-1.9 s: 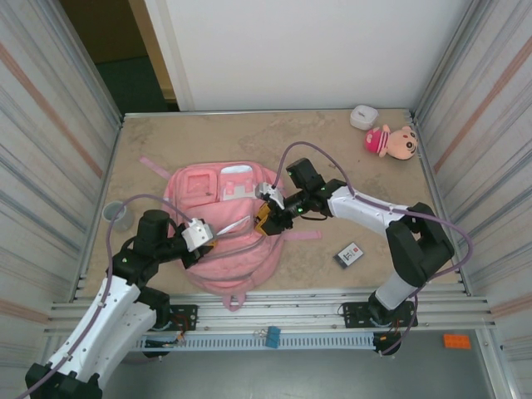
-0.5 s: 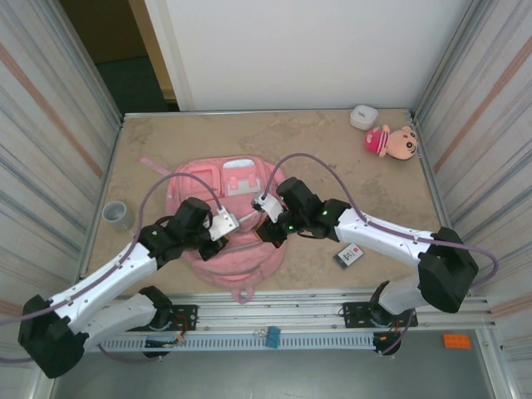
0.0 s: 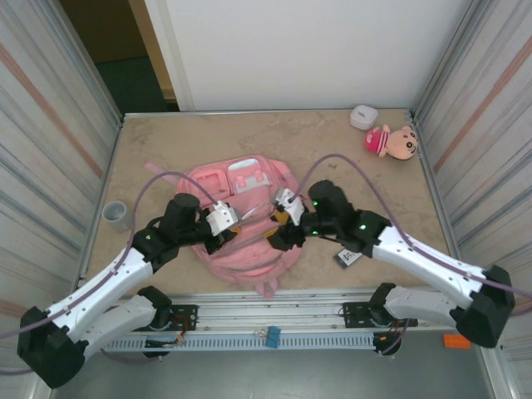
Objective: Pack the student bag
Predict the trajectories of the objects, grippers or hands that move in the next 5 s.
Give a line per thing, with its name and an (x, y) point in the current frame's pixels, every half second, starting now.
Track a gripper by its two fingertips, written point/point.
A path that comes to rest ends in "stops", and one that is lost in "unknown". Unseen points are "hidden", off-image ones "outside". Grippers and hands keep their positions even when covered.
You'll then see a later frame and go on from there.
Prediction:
robot's left gripper: (239, 226)/(240, 227) (237, 233)/(237, 233) (235, 233)/(235, 234) (235, 233)/(236, 233) (239, 234)/(239, 234) (238, 232)/(238, 233) (237, 232)/(238, 233) (234, 218)/(240, 231) (232, 235)/(244, 237) (240, 234)/(250, 233) (251, 235)/(253, 235)
robot's right gripper: (263, 234)/(271, 218) (269, 230)/(272, 210) (268, 224)/(271, 210) (264, 217)/(264, 216) (250, 233)/(250, 232) (271, 222)/(274, 201) (267, 228)/(267, 208) (261, 218)/(261, 217) stops

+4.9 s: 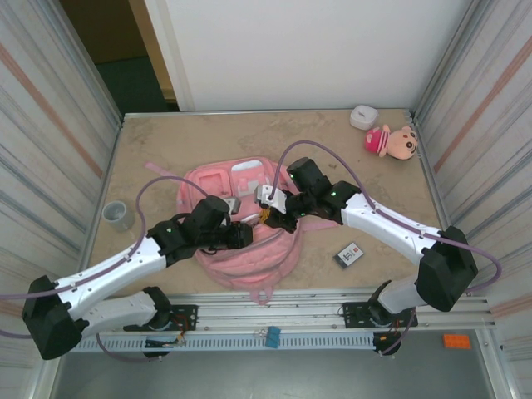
pink backpack: (240, 222) (239, 223) (259, 216) (266, 216) stops
small black and white card box: (348, 254) (348, 254) (348, 254) (348, 254) (348, 254) (348, 254) (348, 254) (348, 255) (344, 237) (330, 200) (283, 214)
robot's left gripper: (248, 235)/(253, 234) (244, 231)/(245, 231) (198, 230)/(198, 230) (207, 219)/(223, 222) (254, 215)/(261, 240) (255, 201)/(260, 213) (258, 206)/(258, 207) (258, 206)/(258, 207) (257, 205)/(257, 206) (255, 201)/(256, 202) (255, 199)/(256, 200)
robot's right gripper: (259, 218)/(259, 218) (264, 210)/(264, 210) (284, 201)/(284, 201) (289, 199)/(296, 184) (335, 208)/(352, 214) (347, 228)/(368, 239) (338, 243)/(361, 259) (338, 249)/(358, 261) (340, 238)/(354, 247) (319, 200)/(332, 195) (275, 230)/(279, 212)

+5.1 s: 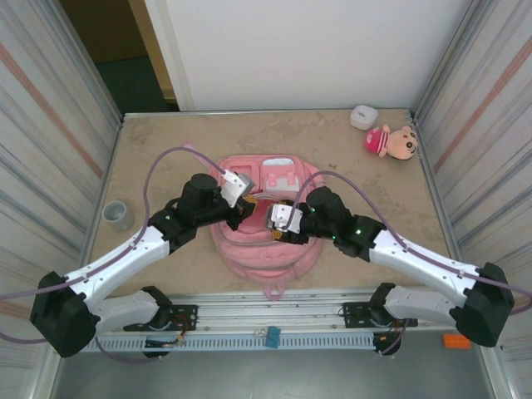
robot's left gripper: (255, 199)/(256, 200) (254, 198)/(255, 199) (256, 202)/(256, 202) (214, 191)/(231, 207) (211, 221)/(223, 241) (220, 222)/(228, 239) (229, 232)/(230, 234) (231, 236)/(231, 237) (238, 240)/(238, 240) stops
robot's right gripper: (273, 227)/(276, 209) (271, 222)/(276, 200) (282, 217)/(289, 196) (279, 229)/(283, 206) (267, 223)/(267, 220) (266, 215)/(266, 213) (267, 209)/(268, 207) (267, 208)/(267, 207) (277, 208)/(288, 193) (277, 224)/(289, 235) (272, 213)/(275, 221)

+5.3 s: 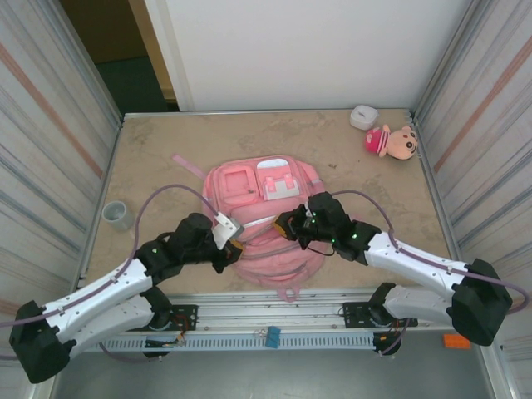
pink backpack: (265, 220) (271, 216) (276, 212) (276, 211) (275, 211) (275, 211) (274, 213) (272, 213) (268, 215) (265, 216) (262, 216)
robot's left gripper: (243, 248)/(244, 249) (259, 250)/(261, 252) (250, 223)/(262, 250) (268, 229)/(272, 237) (269, 230)/(269, 231) (269, 233)/(269, 233) (267, 231)/(268, 232) (254, 228)/(254, 228) (268, 213)/(278, 233) (291, 227)/(291, 228) (283, 225)/(283, 226)
robot's right gripper: (273, 222)/(274, 222) (269, 226)/(269, 226) (294, 213)/(294, 214) (292, 211)/(293, 212) (296, 231)/(307, 226) (284, 231)/(296, 222) (288, 225)/(288, 225) (320, 208)/(320, 208) (305, 220)/(305, 219) (314, 215)/(314, 215) (304, 207)/(305, 207)

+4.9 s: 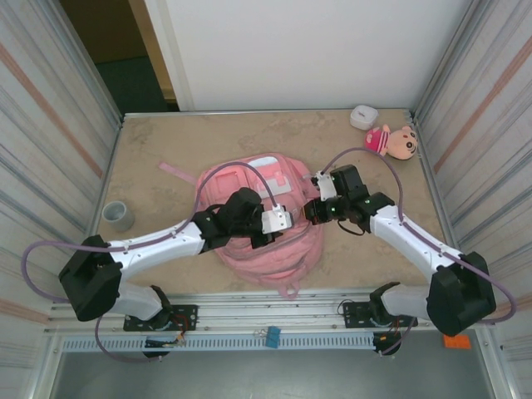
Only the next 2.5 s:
robot's left gripper: (285, 227)/(285, 228) (270, 193)/(277, 214) (180, 175)/(212, 182) (161, 194)/(191, 195) (153, 183)/(182, 182) (156, 186)/(184, 185)
robot's right gripper: (306, 209)/(306, 209) (316, 190)/(335, 191) (368, 185)/(397, 192) (361, 190)/(386, 195) (353, 185)/(379, 187) (354, 185)/(380, 187)

